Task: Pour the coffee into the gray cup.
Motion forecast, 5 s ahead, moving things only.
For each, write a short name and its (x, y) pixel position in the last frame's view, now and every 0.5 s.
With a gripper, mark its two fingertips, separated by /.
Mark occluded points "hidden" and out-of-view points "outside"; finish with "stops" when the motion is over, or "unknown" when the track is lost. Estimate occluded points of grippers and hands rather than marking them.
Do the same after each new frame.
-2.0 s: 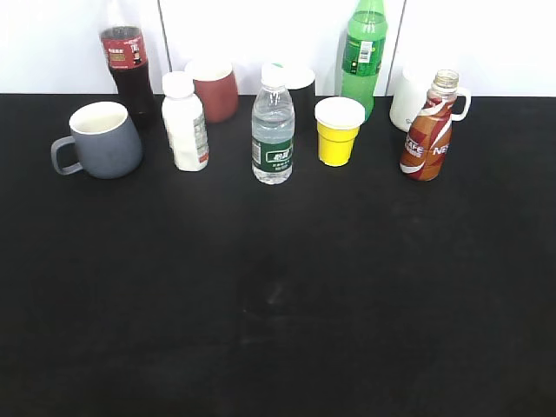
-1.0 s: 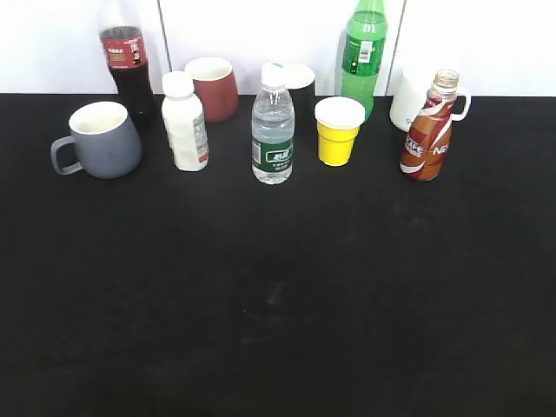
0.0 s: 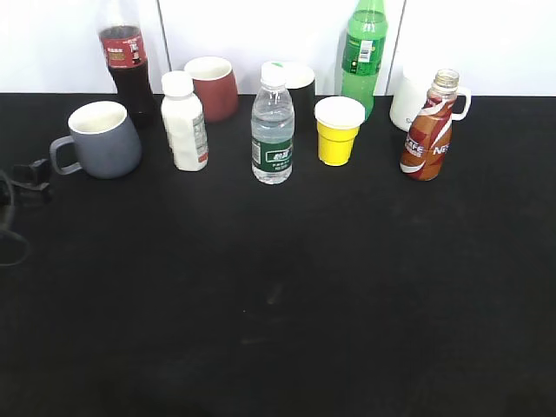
gray cup: (103, 140) (103, 140) (103, 140) (90, 135) (78, 130) (198, 171) (222, 178) stops
robot's left gripper: outside/(47, 167) (13, 168)/(57, 167) (33, 154)/(71, 152) (67, 146)/(72, 146) (35, 125)/(39, 125) (164, 138)/(167, 139) (188, 139)/(191, 141) (188, 139)/(191, 141) (188, 138)/(191, 140) stops
robot's right gripper: outside outside outside outside outside outside outside outside (447, 171)/(498, 169) (418, 157)/(466, 155) (401, 141)/(443, 139)

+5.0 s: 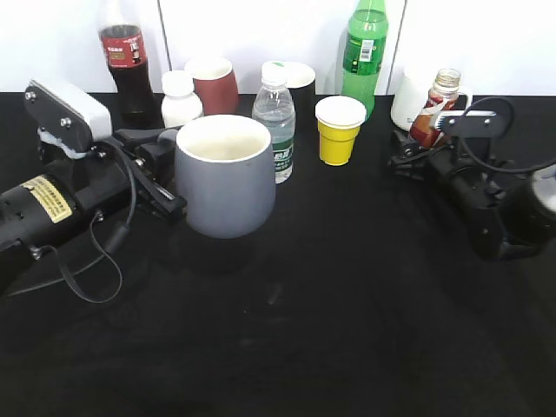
gray cup: (223, 175) (224, 176) (224, 176) (226, 180) (231, 191) (237, 203) (240, 209) stops
Nescafe coffee bottle: (430, 129) (424, 123) (422, 103) (395, 49) (360, 65) (325, 80) (306, 90) stops
robot's left gripper: (188, 134)/(192, 136) (189, 134)/(193, 137) (189, 134)/(193, 137) (189, 134)/(193, 137) (202, 143)/(205, 146) (213, 153)/(217, 156) stops
robot's right gripper: (401, 141)/(443, 139) (397, 140)/(432, 139) (411, 129)/(444, 127) (332, 65)/(368, 44) (301, 100)/(322, 57) (296, 95)/(306, 44) (297, 88)/(301, 38) stops

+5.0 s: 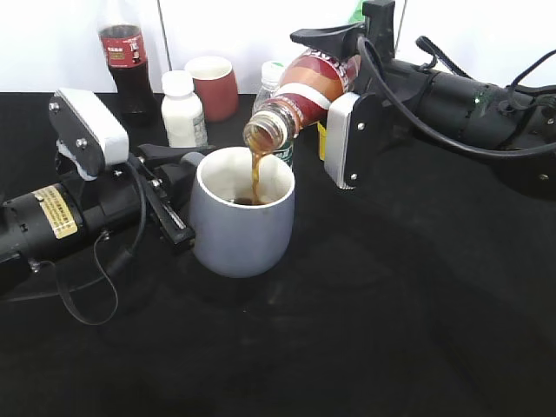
gray cup: (241, 211) (241, 211) (241, 212) (241, 213) (241, 213) (241, 215) (241, 215) (241, 216) (241, 217) (232, 208) (189, 160)
Nescafe coffee bottle: (306, 93) (306, 95) (306, 96) (306, 97) (306, 98) (306, 100) (306, 101) (306, 101) (306, 102) (311, 89) (335, 35)
robot's left gripper: (214, 154)/(218, 157) (214, 154)/(218, 157) (214, 154)/(218, 158) (214, 155)/(218, 159) (214, 155)/(218, 159) (214, 156)/(218, 160) (214, 156)/(218, 160) (213, 157)/(218, 161) (213, 157)/(218, 161) (213, 157)/(218, 161) (169, 129)/(175, 132)
robot's right gripper: (298, 87)/(300, 38) (298, 86)/(299, 38) (299, 86)/(299, 38) (299, 85)/(298, 38) (299, 85)/(298, 37) (300, 84)/(297, 37) (300, 84)/(297, 38) (300, 83)/(296, 38) (300, 82)/(296, 37) (297, 84)/(299, 35) (291, 46)/(324, 6)

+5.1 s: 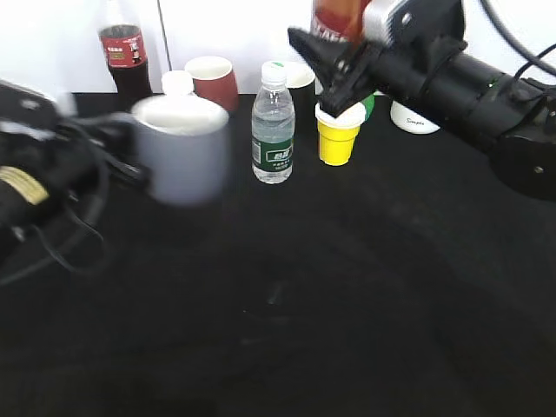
gray cup: (179, 149) (153, 143) (128, 138) (117, 137) stops
Nescafe coffee bottle: (341, 22) (343, 18) (346, 14) (347, 14) (346, 26) (415, 42) (453, 83) (434, 112) (423, 126) stops
robot's left gripper: (131, 118)/(138, 120) (6, 104)/(12, 104) (63, 121)/(69, 121) (75, 126)/(92, 127) (49, 155)/(76, 156) (119, 123)/(146, 134) (134, 130)/(161, 140) (135, 130)/(161, 140) (135, 130)/(161, 140) (149, 170)/(175, 178) (93, 265)/(123, 280)
robot's right gripper: (298, 33)/(335, 2) (299, 28)/(336, 6) (299, 27)/(336, 7) (299, 28)/(336, 7) (297, 40)/(333, 20) (346, 64)/(381, 52) (415, 122)/(449, 115) (395, 144)/(424, 137) (406, 154)/(442, 148) (449, 143)/(494, 137) (427, 195)/(477, 179)

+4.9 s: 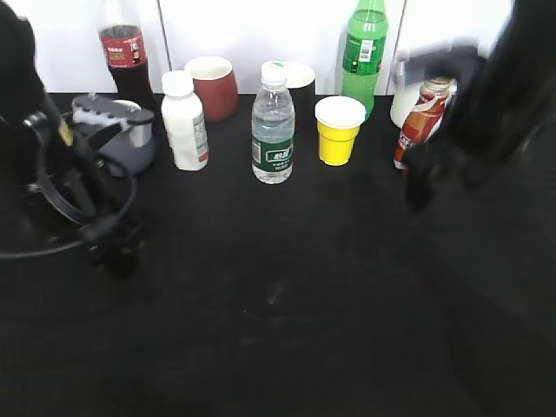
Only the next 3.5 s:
robot's left gripper: (106, 256)/(135, 271) outside outside outside outside outside stops
robot's right gripper: (415, 204)/(462, 188) outside outside outside outside outside stops

